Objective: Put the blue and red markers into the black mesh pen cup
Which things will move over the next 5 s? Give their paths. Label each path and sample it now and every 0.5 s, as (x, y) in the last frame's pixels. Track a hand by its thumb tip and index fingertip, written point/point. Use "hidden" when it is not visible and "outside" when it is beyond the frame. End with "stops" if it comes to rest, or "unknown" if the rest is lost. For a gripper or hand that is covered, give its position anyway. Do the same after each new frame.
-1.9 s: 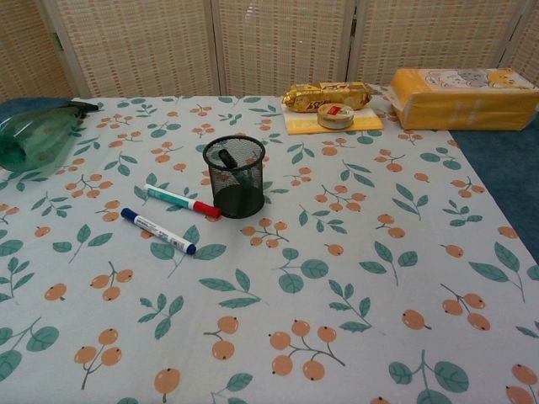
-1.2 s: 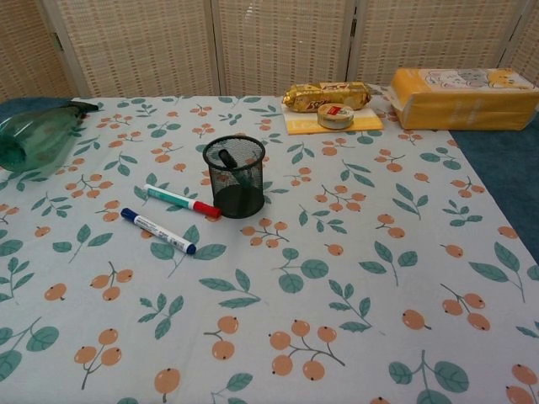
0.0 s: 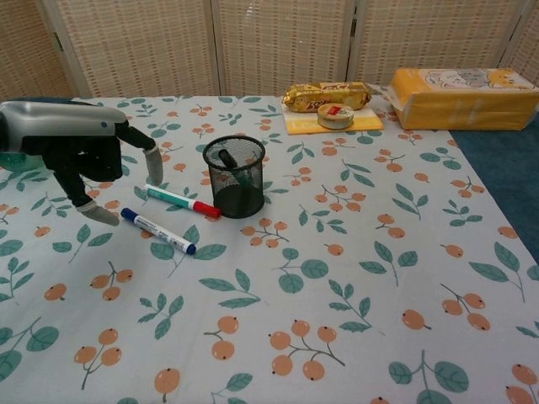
blue-capped white marker: (158, 231) (158, 231) (158, 231) (158, 231) (156, 228) (146, 213) (111, 91) (168, 24) (245, 63) (261, 97) (249, 136)
five-fingered robot hand: (118, 222)/(157, 183) (141, 216)/(167, 194) (150, 225)/(175, 211) (157, 235)/(178, 223) (159, 239)/(175, 226) (150, 223)/(157, 208) (125, 97)/(120, 76) (190, 5)/(178, 0) (260, 56)/(250, 45) (277, 89)/(266, 81) (259, 102)/(251, 85)

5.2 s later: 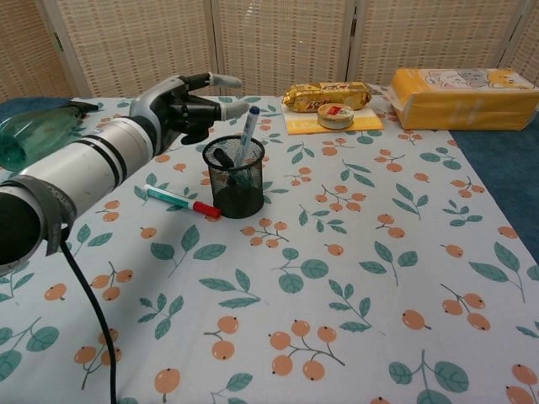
blue-capped white marker: (242, 152) (242, 164) stops
red-capped teal marker: (183, 201) (183, 201) (183, 201) (183, 201) (183, 201) (183, 201) (183, 201) (183, 201) (183, 201) (182, 201) (172, 179)
five-fingered robot hand: (248, 106)/(242, 83) (176, 97)/(163, 43) (83, 145)/(103, 85) (108, 210)/(136, 171) (152, 208)/(171, 184) (168, 209)/(185, 192) (176, 212)/(193, 197) (182, 206)/(199, 193) (184, 207)/(197, 196) (182, 208)/(191, 197) (172, 186)/(177, 174)

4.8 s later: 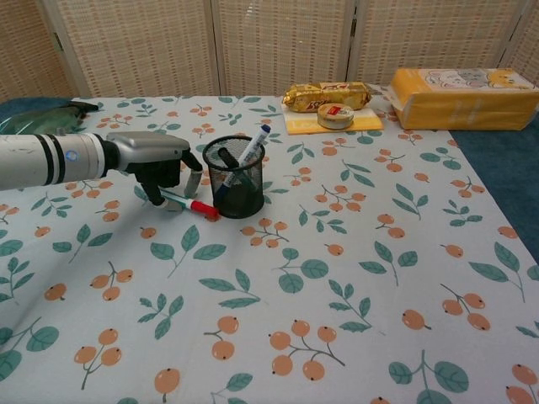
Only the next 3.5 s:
red-capped teal marker: (181, 200) (157, 146) (165, 68) (215, 61) (250, 96) (235, 141) (228, 159) (228, 161)
five-fingered robot hand: (182, 208)/(188, 197) (158, 152)/(161, 139) (170, 71)/(165, 57) (222, 63)/(212, 51) (258, 98)/(249, 87) (261, 123)/(243, 84) (136, 122)/(142, 32) outside

